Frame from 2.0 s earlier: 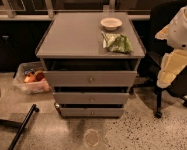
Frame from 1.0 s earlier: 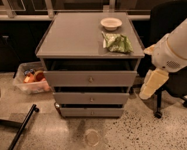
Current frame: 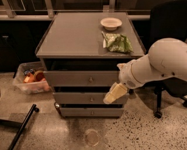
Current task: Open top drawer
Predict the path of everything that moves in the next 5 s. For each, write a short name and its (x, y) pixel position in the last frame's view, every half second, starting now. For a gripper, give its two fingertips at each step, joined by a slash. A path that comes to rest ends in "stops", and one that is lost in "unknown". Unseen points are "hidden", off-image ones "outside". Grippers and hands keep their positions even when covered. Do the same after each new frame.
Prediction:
robot gripper with yellow fingers: (117, 65)/(106, 102) (116, 66)/(105, 103) (110, 69)/(100, 103) (101, 71)/(93, 104) (91, 71)/(86, 103) (86, 70)/(82, 102) (86, 70)/(82, 102) (85, 68)/(79, 98) (83, 65)/(76, 94) (82, 65)/(75, 91) (80, 67)/(74, 89)

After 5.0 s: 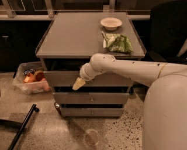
gray top drawer: (90, 73) (90, 73) (90, 74) (90, 75) (90, 75) (90, 76) (90, 77) (90, 77) (90, 78) (90, 79) (90, 80)
robot gripper with yellow fingers: (80, 67)/(74, 89) (79, 69)/(75, 82) (78, 70)/(75, 79) (78, 72)/(75, 80) (78, 73)/(75, 81) (77, 74)/(75, 83) (77, 75)/(75, 86) (81, 73)/(75, 96) (82, 75)/(76, 96) (80, 79)/(77, 91) (79, 82)/(77, 91)

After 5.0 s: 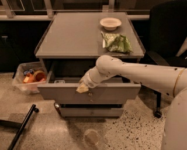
gray top drawer: (90, 80) (90, 81) (90, 81) (90, 83) (90, 85) stops
robot gripper with yellow fingers: (79, 82)/(77, 91) (79, 83)/(77, 92) (79, 83)/(77, 92) (81, 86)/(78, 99) (84, 85)/(80, 112) (86, 80)/(81, 111) (89, 74)/(82, 107) (87, 72)/(82, 94) (86, 74)/(84, 84) (85, 76)/(84, 79) (84, 82)/(84, 84)

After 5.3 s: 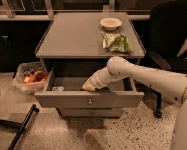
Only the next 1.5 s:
gray top drawer: (90, 85) (90, 87) (90, 89) (89, 96)
robot gripper with yellow fingers: (84, 85)/(83, 88) (85, 86)/(84, 92) (86, 87)/(84, 96) (89, 84)/(85, 107)

